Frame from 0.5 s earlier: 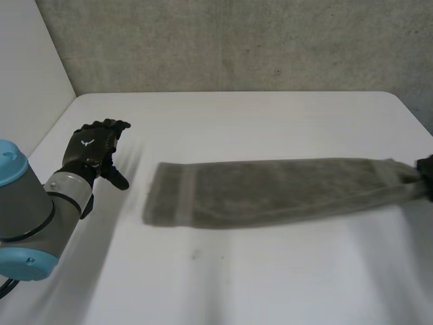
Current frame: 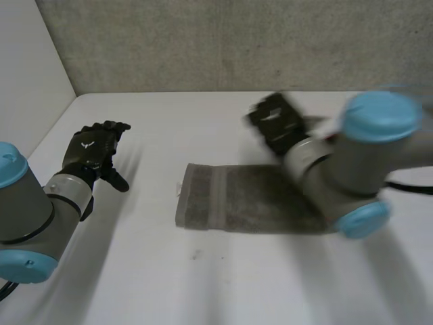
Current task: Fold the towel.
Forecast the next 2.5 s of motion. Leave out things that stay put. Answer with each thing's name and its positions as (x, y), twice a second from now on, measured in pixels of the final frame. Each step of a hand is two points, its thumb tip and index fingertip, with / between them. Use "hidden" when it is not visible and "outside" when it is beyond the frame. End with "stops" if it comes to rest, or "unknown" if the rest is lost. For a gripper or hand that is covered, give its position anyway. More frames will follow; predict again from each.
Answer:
gray towel: (264, 190) (249, 195) (237, 196) (220, 192) (213, 193) (214, 196)
left hand: (126, 188)/(129, 127) (141, 181)/(147, 116) (157, 172)/(164, 104) (157, 168)/(160, 98) (169, 181)/(171, 115) (190, 206)/(192, 147)
right hand: (269, 137)/(249, 118) (263, 179)/(234, 143) (268, 212)/(238, 173) (213, 220)/(187, 189) (208, 221)/(187, 187) (237, 217)/(220, 172)

